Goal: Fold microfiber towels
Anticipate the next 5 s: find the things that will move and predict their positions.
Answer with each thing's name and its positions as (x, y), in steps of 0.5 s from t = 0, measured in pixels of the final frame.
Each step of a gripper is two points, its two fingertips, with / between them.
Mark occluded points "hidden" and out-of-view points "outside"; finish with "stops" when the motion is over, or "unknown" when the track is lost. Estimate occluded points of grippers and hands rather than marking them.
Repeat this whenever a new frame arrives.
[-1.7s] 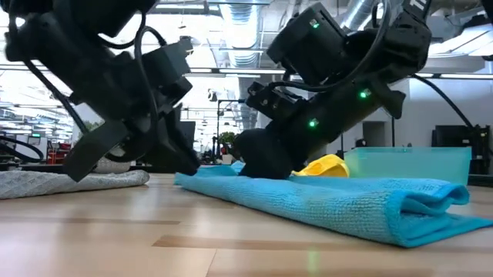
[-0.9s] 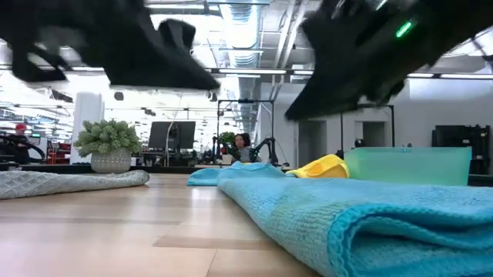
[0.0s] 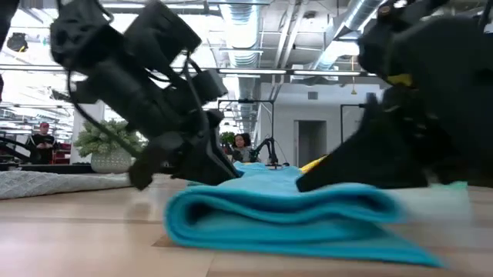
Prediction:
blue microfiber towel: (277, 205) (273, 204) (268, 202) (264, 200) (264, 200) (263, 199) (264, 198) (265, 196) (271, 145) (272, 155) (273, 164)
robot's left gripper: (241, 187)/(239, 191) (246, 123)/(244, 125) (216, 157)/(214, 158) (218, 118)/(218, 118) (148, 88)/(77, 107) (224, 189)/(154, 265) (204, 255)/outside (196, 231)/(193, 234) (239, 71)/(238, 72) (260, 120)/(260, 122) (261, 147)/(260, 148)
robot's right gripper: (301, 188)/(306, 188) (309, 90)/(309, 95) (313, 195)/(311, 192) (305, 79)/(302, 87) (399, 169)/(333, 147) (352, 274)/(313, 223) outside/(321, 234) (337, 230)/(335, 227) (312, 69)/(312, 69) (306, 124)/(307, 123) (305, 150)/(306, 148)

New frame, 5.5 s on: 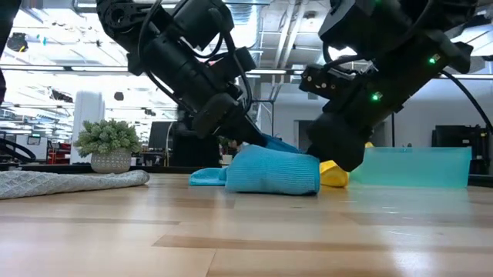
blue microfiber towel: (273, 168) (277, 171) (278, 172) (277, 174) (276, 176) (276, 179) (277, 177) (278, 175) (280, 178) (286, 180) (291, 179)
robot's left gripper: (266, 143)/(266, 145) (264, 137)/(266, 142) (267, 116)/(266, 118) (268, 176)/(268, 180) (266, 177)/(267, 181) (267, 177)/(267, 180) (272, 133)/(272, 134) (261, 132)/(262, 134) (272, 156)/(273, 158) (264, 163)/(266, 165) (263, 165)/(264, 168)
robot's right gripper: (303, 166)/(305, 163) (307, 169)/(311, 165) (303, 130)/(313, 126) (300, 147)/(304, 149) (303, 130)/(306, 132) (260, 136)/(263, 137) (261, 182)/(265, 182) (268, 135)/(270, 138) (266, 168)/(269, 169) (283, 122)/(286, 127) (289, 114)/(295, 122)

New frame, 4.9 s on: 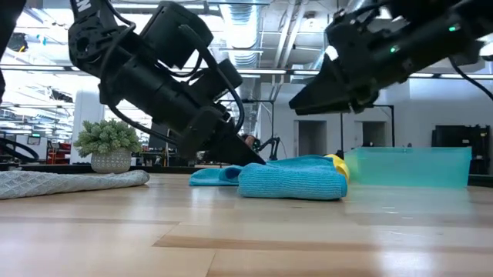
blue microfiber towel: (292, 179) (286, 180) (283, 181) (314, 173) (345, 158) (362, 142) (379, 127) (384, 138) (386, 155) (388, 164) (389, 165)
robot's left gripper: (264, 165)/(265, 167) (262, 163)/(263, 166) (257, 170)/(258, 174) (249, 154)/(249, 156) (241, 129)/(242, 130) (237, 132)/(238, 134) (235, 135)/(236, 136) (235, 134)/(236, 136) (235, 134)/(236, 136) (235, 134)/(236, 136) (231, 139)/(231, 141)
robot's right gripper: (290, 108)/(297, 114) (285, 178)/(293, 178) (291, 202)/(297, 202) (307, 184)/(307, 184) (320, 116)/(321, 117) (339, 95)/(340, 96) (367, 92)/(368, 92) (378, 108)/(380, 109) (381, 135)/(383, 136) (381, 144)/(391, 144) (389, 137)/(411, 136)

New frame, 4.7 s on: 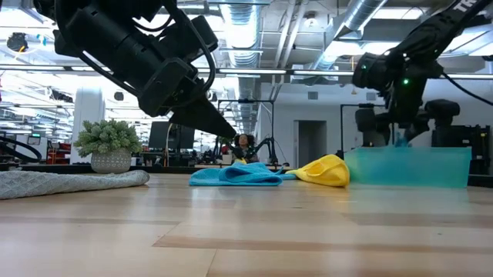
blue microfiber towel: (240, 175) (240, 175) (240, 175) (240, 175) (240, 175) (241, 175) (250, 163) (248, 153) (252, 133) (258, 110) (264, 88)
yellow microfiber towel: (322, 171) (322, 171) (322, 171) (322, 171) (324, 173) (324, 173) (324, 171) (340, 173) (350, 174) (358, 176) (367, 177)
robot's left gripper: (234, 135)/(235, 137) (220, 142)/(220, 145) (200, 65)/(199, 63) (203, 131)/(206, 130) (206, 181)/(208, 185) (204, 200)/(204, 200) (206, 195)/(206, 195) (170, 145)/(170, 145) (122, 116)/(122, 116) (159, 34)/(159, 34) (171, 16)/(171, 16)
robot's right gripper: (384, 144)/(403, 143) (365, 131)/(382, 130) (299, 103)/(307, 110) (269, 145)/(283, 150) (262, 175)/(277, 181) (262, 176)/(277, 181) (262, 122)/(263, 122) (314, 75)/(314, 75) (407, 79)/(407, 80) (407, 37)/(407, 38) outside

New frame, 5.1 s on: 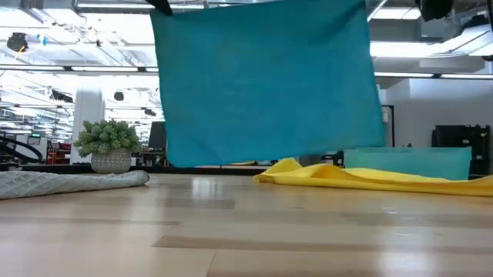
blue microfiber towel: (266, 83) (266, 110) (266, 136) (266, 159) (266, 166) (257, 178) (244, 190) (247, 191) (249, 195) (251, 196) (253, 197)
robot's left gripper: (169, 12)/(169, 12) (85, 27)/(85, 27) (38, 66)/(38, 66) (121, 88)/(120, 88) (129, 115)/(129, 115) (138, 121)/(138, 121) (161, 120)/(161, 120) (160, 125)/(160, 126) (146, 132)/(144, 137) (155, 122)/(150, 128) (153, 105)/(149, 107)
robot's right gripper: outside outside outside (483, 66)/(482, 68) (491, 113)/(491, 115) outside (472, 131)/(478, 145) (430, 191)/(436, 195) (450, 204)/(457, 209) (455, 201)/(460, 205) (449, 124)/(441, 139)

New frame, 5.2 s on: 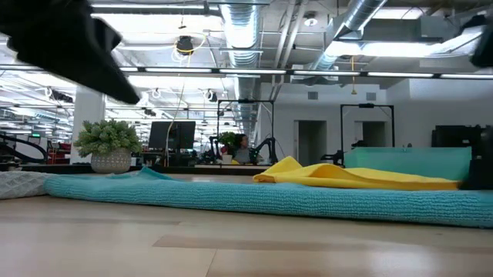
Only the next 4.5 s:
blue microfiber towel: (254, 197) (258, 198) (263, 198) (271, 197) (283, 196) (295, 195) (305, 198) (312, 203) (308, 205) (308, 205)
robot's left gripper: (138, 105)/(135, 106) (102, 176)/(102, 176) (115, 188)/(115, 188) (120, 180)/(119, 180) (115, 163)/(114, 163) (115, 163)/(115, 163) (191, 95)/(191, 94) (212, 118)/(212, 118) (164, 123)/(164, 123) (232, 141)/(232, 141)
robot's right gripper: (478, 179)/(466, 189) outside (404, 81)/(400, 91) (229, 128)/(233, 130) (178, 170)/(182, 168) (237, 178)/(241, 175) (302, 121)/(304, 120) (484, 213)/(483, 211) (333, 146)/(339, 148) (420, 60)/(408, 74)

